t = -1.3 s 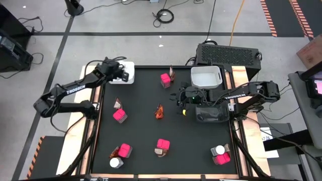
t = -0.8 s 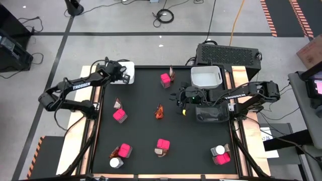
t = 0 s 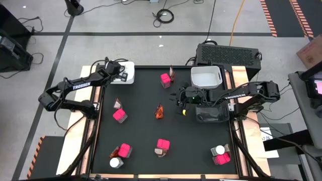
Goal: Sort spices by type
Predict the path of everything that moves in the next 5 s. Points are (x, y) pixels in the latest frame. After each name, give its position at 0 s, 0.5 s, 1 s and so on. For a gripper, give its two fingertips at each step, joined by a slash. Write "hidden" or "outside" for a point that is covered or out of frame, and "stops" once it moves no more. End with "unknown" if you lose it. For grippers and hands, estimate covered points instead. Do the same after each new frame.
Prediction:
left gripper: (124, 71)/(119, 62) (128, 86)/(125, 80) (132, 101)/(130, 97) (135, 117)/(136, 114) (130, 134)/(132, 130) (125, 151)/(129, 147) (119, 162)/(126, 156) (113, 164)/(125, 156) stops
right gripper: (169, 99)/(170, 94) (168, 101)/(168, 96) (167, 104)/(167, 98) (166, 106)/(166, 101) stops

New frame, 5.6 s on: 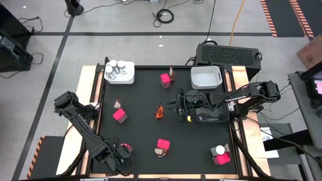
left gripper: (112, 164)/(124, 157) (116, 163)/(127, 155) (121, 160)/(132, 150) (125, 160)/(135, 149) (123, 163)/(134, 153) (118, 164)/(130, 155) (114, 166)/(126, 158) (111, 165)/(123, 158) (111, 165)/(123, 158) (113, 164)/(121, 158) (120, 156)/(127, 151)
right gripper: (166, 109)/(166, 103) (166, 109)/(166, 103) (166, 109)/(166, 103) (166, 109)/(166, 103) (166, 109)/(166, 103) (166, 109)/(166, 103) (166, 109)/(166, 103) (166, 109)/(166, 103) (166, 109)/(166, 103) (166, 109)/(166, 103) (171, 101)/(172, 96)

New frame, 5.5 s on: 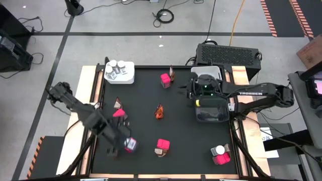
white-capped spice jar: (130, 143) (134, 91) (124, 64) (121, 65) (118, 66) (117, 66) (118, 68) (119, 70) (121, 72) stops
left gripper: (128, 148)/(134, 141) (137, 95)/(136, 87) (127, 65)/(123, 59) (124, 67)/(119, 61) (122, 68)/(116, 62) (121, 68)/(116, 63) (122, 70)/(116, 65) (123, 72)/(118, 66) (124, 74)/(119, 68) stops
right gripper: (178, 93)/(179, 87) (188, 89)/(189, 86) (191, 82)/(192, 80) stops

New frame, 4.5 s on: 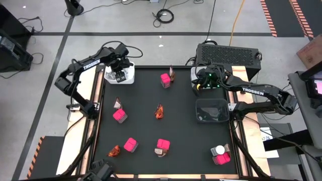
left gripper: (125, 75)/(119, 70) (126, 75)/(117, 69) (126, 72)/(116, 65) (126, 62)/(119, 54) (132, 70)/(130, 60) (145, 85)/(144, 78) (155, 95)/(155, 89) (159, 97)/(159, 90) (164, 98)/(163, 92) (167, 104)/(167, 98) (170, 112)/(171, 106)

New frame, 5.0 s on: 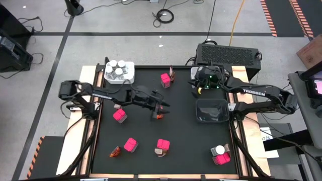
left gripper: (170, 112)/(171, 106) (192, 123)/(194, 117) (206, 132)/(207, 124) (208, 143)/(211, 136) (210, 148)/(213, 139) (211, 152)/(216, 142) (212, 154)/(217, 142) (213, 152)/(217, 140) (212, 153)/(217, 141) stops
right gripper: (188, 83)/(189, 80) (193, 82)/(194, 80) (196, 85)/(196, 83) (196, 85)/(196, 83) (196, 86)/(196, 84) (196, 86)/(197, 84) (196, 86)/(197, 84) (196, 86)/(196, 84) (195, 85)/(195, 83) (195, 84)/(195, 82) (197, 80)/(198, 78)

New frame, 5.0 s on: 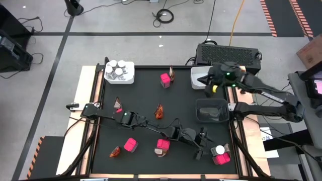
white-capped spice jar: (218, 150) (218, 150) (218, 150) (218, 150) (218, 150) (217, 149) (216, 148) (210, 139) (210, 136) stops
left gripper: (210, 154)/(215, 142) (209, 144)/(214, 135) (204, 143)/(208, 133) (201, 145)/(206, 135) (201, 149)/(206, 137) (201, 150)/(206, 137) (201, 149)/(206, 137) (201, 148)/(206, 136) (204, 144)/(208, 132) (209, 142)/(212, 130) (210, 141)/(212, 131)
right gripper: (197, 80)/(198, 78) (209, 104)/(208, 101) (216, 130)/(214, 125) (221, 146)/(217, 139) (219, 153)/(214, 144) (217, 154)/(213, 146) (215, 152)/(211, 145) (209, 144)/(206, 137) (209, 141)/(206, 133) (212, 140)/(209, 132) (214, 141)/(211, 130)

